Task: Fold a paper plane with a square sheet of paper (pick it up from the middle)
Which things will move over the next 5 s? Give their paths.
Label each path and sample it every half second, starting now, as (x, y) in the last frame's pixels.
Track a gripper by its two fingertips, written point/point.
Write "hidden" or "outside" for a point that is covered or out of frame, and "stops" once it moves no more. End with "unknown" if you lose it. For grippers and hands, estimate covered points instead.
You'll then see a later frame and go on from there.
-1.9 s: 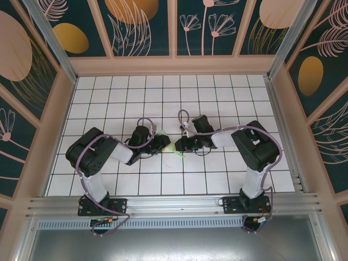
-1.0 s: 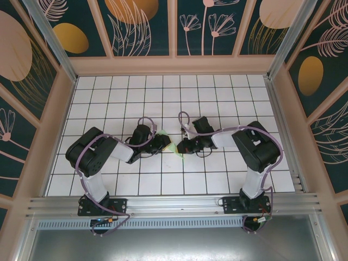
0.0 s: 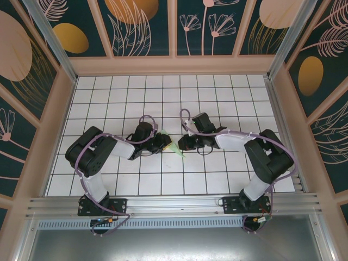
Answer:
robot's right gripper: (178, 146)/(179, 146) (174, 152)/(174, 152) (176, 151)/(176, 151) (177, 151)/(177, 151) (176, 149)/(176, 149) (179, 153)/(179, 153) (184, 157)/(184, 157) (179, 148)/(179, 148) (176, 148)/(176, 148) stops

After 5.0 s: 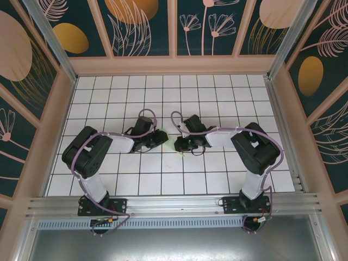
robot's left gripper: (164, 140)/(167, 138) (145, 132)/(147, 131) (158, 132)/(159, 132) (158, 136)/(159, 135) (159, 135)/(159, 135) (159, 135)/(159, 135) (159, 135)/(159, 135) (159, 135)/(159, 135) (160, 135)/(160, 135) (161, 136)/(161, 135) (156, 136)/(156, 135)
robot's right gripper: (176, 148)/(176, 148) (176, 148)/(176, 148) (175, 147)/(175, 147) (175, 146)/(175, 146) (166, 137)/(166, 137) (163, 140)/(163, 140) (166, 144)/(166, 144) (177, 151)/(177, 151) (184, 154)/(184, 154) (173, 145)/(173, 145) (174, 146)/(174, 146)

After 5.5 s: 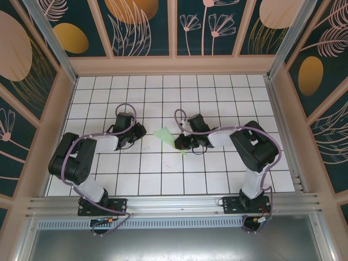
light green folded paper: (167, 139) (168, 140) (168, 141) (168, 142) (168, 142) (167, 144) (166, 146) (166, 147) (165, 148) (164, 149) (169, 140)
robot's left gripper: (143, 131)/(145, 131) (146, 131)/(155, 127) (161, 137)/(173, 132) (160, 140)/(170, 137) (160, 140)/(172, 136) (158, 146)/(169, 142) (158, 147)/(165, 144) (159, 145)/(170, 142) (158, 145)/(165, 143) (157, 145)/(161, 143) (158, 145)/(158, 144)
robot's right gripper: (175, 146)/(175, 146) (181, 126)/(190, 128) (196, 128)/(210, 132) (198, 126)/(212, 131) (198, 126)/(211, 131) (198, 126)/(211, 131) (197, 127)/(211, 132) stops

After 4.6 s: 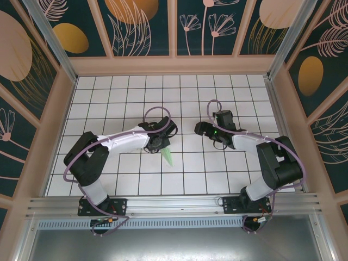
light green folded paper: (164, 149) (170, 138) (173, 136) (174, 141) (173, 142) (174, 143) (174, 144) (175, 144) (175, 144) (177, 142) (181, 139)
robot's left gripper: (157, 145)/(161, 144) (158, 142)/(159, 142) (170, 131)/(170, 131) (167, 142)/(168, 142) stops
robot's right gripper: (197, 128)/(210, 133) (197, 129)/(210, 133) (194, 125)/(204, 128) (180, 139)/(186, 140) (176, 146)/(180, 146) (173, 147)/(177, 147) (172, 150)/(179, 149) (175, 148)/(178, 148) (175, 147)/(178, 147) (175, 146)/(177, 146) (178, 147)/(178, 147)

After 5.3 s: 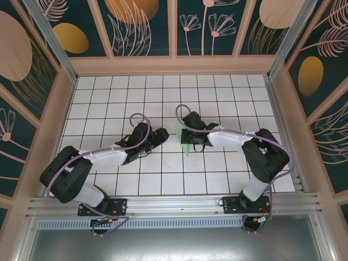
light green folded paper: (183, 136) (188, 132) (188, 132) (190, 127) (193, 113) stops
robot's left gripper: (157, 140)/(166, 134) (151, 143)/(165, 135) (150, 144)/(164, 136) (149, 145)/(163, 136) (148, 145)/(162, 137) (147, 143)/(161, 135) (130, 115)/(146, 106) (88, 124)/(106, 113) (84, 131)/(103, 123) (91, 123)/(110, 119) (90, 123)/(109, 118)
robot's right gripper: (186, 137)/(186, 137) (190, 133)/(191, 133) (190, 135)/(192, 135) (188, 130)/(189, 130) (194, 116)/(195, 116) (193, 115)/(195, 115) (192, 94)/(204, 95) (243, 101)/(261, 111) (241, 117)/(260, 124) (237, 117)/(255, 121) (237, 116)/(256, 120)

